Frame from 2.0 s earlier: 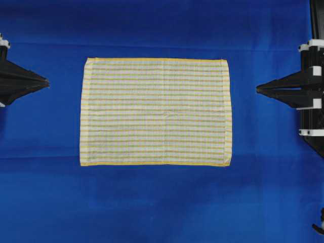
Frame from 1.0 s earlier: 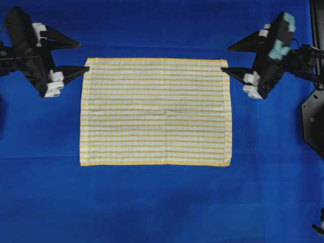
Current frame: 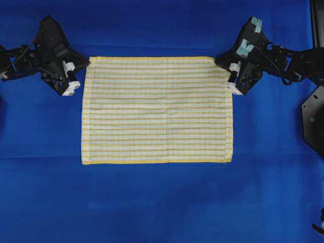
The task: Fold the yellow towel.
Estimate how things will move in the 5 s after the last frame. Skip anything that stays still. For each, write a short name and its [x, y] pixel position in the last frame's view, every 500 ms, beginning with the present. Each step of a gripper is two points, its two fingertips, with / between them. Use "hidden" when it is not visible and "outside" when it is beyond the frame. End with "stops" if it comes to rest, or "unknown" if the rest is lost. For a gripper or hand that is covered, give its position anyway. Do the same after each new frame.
yellow checked towel: [157, 110] [159, 109] [160, 108] [161, 107] [161, 122] [161, 131] stops
robot's left gripper: [88, 61]/[89, 63] [88, 60]/[89, 61] [87, 55]/[88, 57] [92, 73]/[93, 75] [92, 110]/[92, 113] [86, 131]/[86, 133] [85, 133]/[85, 135] [86, 135]/[86, 137] [86, 121]/[85, 149] [89, 99]/[92, 125] [93, 95]/[98, 119]
robot's right gripper: [219, 62]/[221, 59] [220, 59]/[222, 56] [224, 54]/[227, 51] [223, 68]/[224, 64] [225, 102]/[226, 98] [227, 127]/[228, 123] [224, 137]/[224, 133] [222, 145]/[223, 135] [223, 153]/[225, 125] [224, 121]/[231, 95] [224, 117]/[233, 94]

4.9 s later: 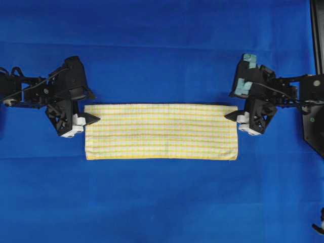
yellow checked towel: [161, 132] [160, 130] [157, 126] [154, 111] [156, 103] [167, 92] [179, 84] [188, 85] [185, 86] [175, 89] [165, 92]
robot's left gripper: [94, 95]/[99, 120] [92, 104]/[93, 110] [89, 105]/[89, 107] [78, 101]/[79, 104] [86, 113]/[85, 116] [128, 140]/[128, 144] [174, 149]/[174, 153] [200, 151]/[200, 155] [196, 150]/[196, 154] [177, 150]/[177, 153] [165, 152]/[164, 155]
robot's right gripper: [225, 117]/[233, 93] [226, 110]/[230, 101] [225, 104]/[226, 101] [228, 94]/[229, 90] [219, 80]/[221, 76] [203, 35]/[205, 31] [191, 6]/[194, 3] [189, 2]/outside [185, 8]/[187, 4] [171, 9]/[173, 5] [155, 17]/[157, 13]

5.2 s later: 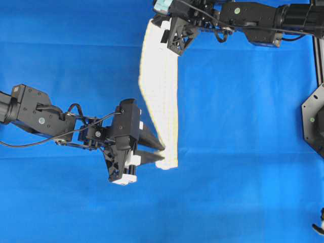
yellow checked towel: [161, 93] [153, 96] [150, 97] [150, 97] [150, 97] [150, 97] [150, 97] [149, 95] [149, 95] [149, 95] [149, 105]
robot's left gripper: [164, 149]/[164, 158] [151, 132]/[150, 158] [126, 74]/[130, 99] [115, 56]/[120, 79] [119, 37]/[127, 58] [125, 20]/[137, 39] [124, 18]/[136, 35] [132, 28]/[134, 31] [132, 28]/[134, 31] [129, 23]/[131, 25] [131, 62]/[133, 64]
robot's right gripper: [153, 20]/[155, 16] [146, 29]/[158, 2] [173, 33]/[186, 6] [184, 48]/[197, 21] [179, 36]/[193, 14] [170, 33]/[186, 16] [169, 35]/[186, 20] [172, 32]/[175, 30] [171, 31]/[174, 28] [170, 24]/[173, 21] [168, 55]/[170, 51]

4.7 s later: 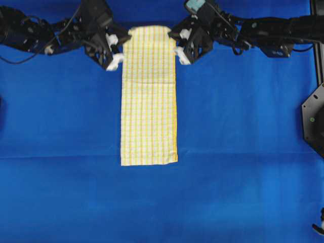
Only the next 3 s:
yellow checked towel: [149, 96] [149, 112] [149, 123] [149, 127] stops
robot's left gripper: [130, 33]/[132, 35] [128, 84]/[129, 87] [126, 128]/[126, 131] [125, 143]/[125, 146] [129, 146]/[129, 149] [128, 146]/[128, 149] [124, 133]/[124, 160]
robot's right gripper: [169, 33]/[172, 30] [168, 76]/[170, 72] [167, 117]/[169, 113] [169, 131]/[171, 126] [170, 134]/[172, 130] [171, 137]/[172, 133] [168, 149]/[174, 123]

